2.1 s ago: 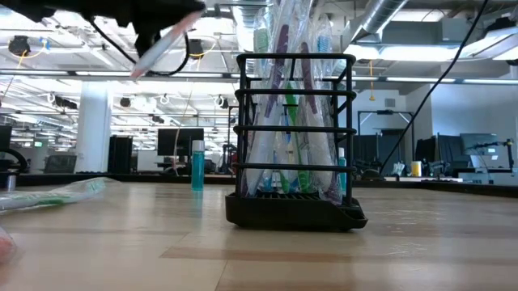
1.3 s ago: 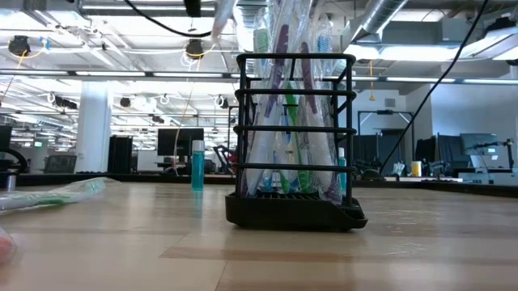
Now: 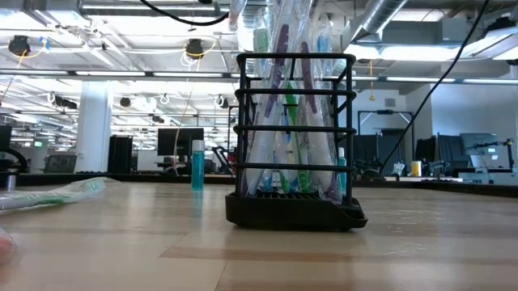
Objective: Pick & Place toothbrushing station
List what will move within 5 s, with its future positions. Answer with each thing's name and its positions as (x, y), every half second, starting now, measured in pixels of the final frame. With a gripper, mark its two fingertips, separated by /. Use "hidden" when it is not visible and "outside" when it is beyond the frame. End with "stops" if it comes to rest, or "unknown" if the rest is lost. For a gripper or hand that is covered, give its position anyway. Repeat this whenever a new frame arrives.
wrapped orange toothbrush: (241, 0) (262, 0) (262, 0) (271, 0) (280, 0) (294, 0) (308, 0) (315, 10) (312, 19) (312, 39) (315, 61)
robot's right gripper: outside outside outside outside outside outside outside outside outside (304, 7)/(304, 7) (311, 20)/(311, 20)

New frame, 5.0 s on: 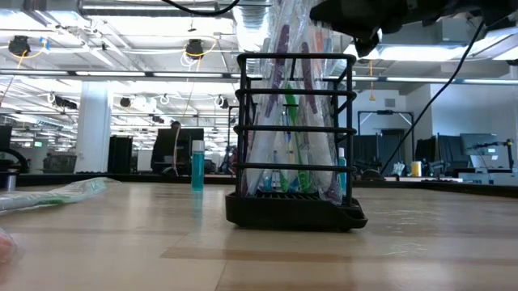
wrapped orange toothbrush: (315, 61) (310, 82) (305, 103) (301, 118) (298, 122) stops
robot's right gripper: (311, 20)/(311, 20) (297, 34)/(296, 37) (303, 25)/(300, 31) (305, 13)/(299, 32) (337, 1)/(329, 17) (413, 51)/(405, 67) (504, 119)/(507, 132) outside outside outside outside

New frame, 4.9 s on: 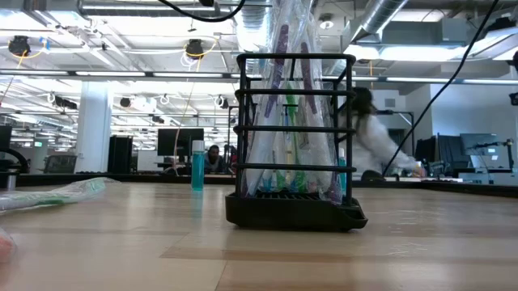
wrapped blue toothbrush: hidden hidden hidden hidden hidden (516, 131) (475, 82) (415, 52) (376, 8) (355, 2) (338, 0)
robot's right gripper: outside outside outside outside outside outside (433, 69)/(433, 69) (376, 14)/(376, 14) outside outside outside

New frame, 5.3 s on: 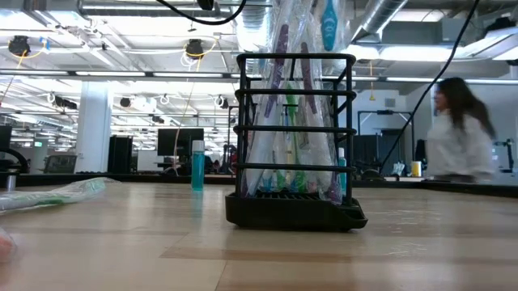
wrapped blue toothbrush: (329, 0) (323, 3) (316, 6) (315, 12) (328, 33) (320, 63) (316, 85) (321, 94) (319, 100) stops
robot's left gripper: outside outside outside outside outside outside outside outside outside outside (198, 24)/(198, 9)
robot's right gripper: outside outside outside outside outside outside outside outside outside outside/(337, 7) (387, 43)/(374, 57)

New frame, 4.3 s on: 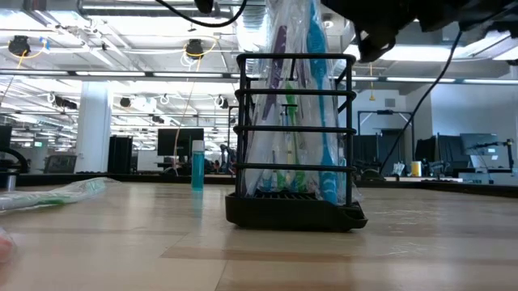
wrapped green and white toothbrush: (45, 196) (45, 196) (45, 196) (45, 196) (45, 196) (47, 196) (51, 196) (56, 197) (67, 193) (101, 168) (148, 110)
wrapped red toothbrush: (0, 244) (0, 244) (0, 244) (0, 244) (0, 244) (0, 239) (0, 226) (0, 214) (1, 205) (11, 210) (23, 217)
robot's left gripper: outside outside (163, 69)/(166, 54) (87, 141)/(94, 129) (68, 175)/(76, 166) (66, 199)/(75, 191) (83, 197)/(93, 188) (91, 195)/(100, 187) (104, 189)/(104, 189) (149, 144)/(149, 144) (173, 68)/(173, 68)
robot's right gripper: outside/(323, 1) (373, 23)/(360, 39) (406, 69)/(394, 82) (411, 80)/(400, 91) (410, 80)/(399, 92) (410, 80)/(399, 92) (410, 81)/(398, 92) (410, 80)/(398, 92) (406, 81)/(396, 92) (406, 81)/(395, 92) (390, 81)/(382, 92)

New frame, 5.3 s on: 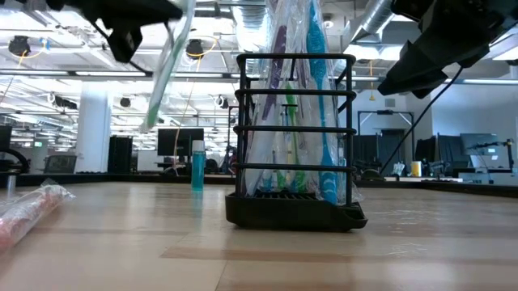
wrapped green and white toothbrush: (169, 62) (185, 34) (202, 11) (221, 6) (240, 0) (252, 4) (251, 24) (253, 55) (256, 86) (257, 99) (257, 99)
robot's left gripper: (182, 16)/(182, 16) outside outside outside outside outside outside outside (253, 9)/(253, 8) outside (255, 1)/outside

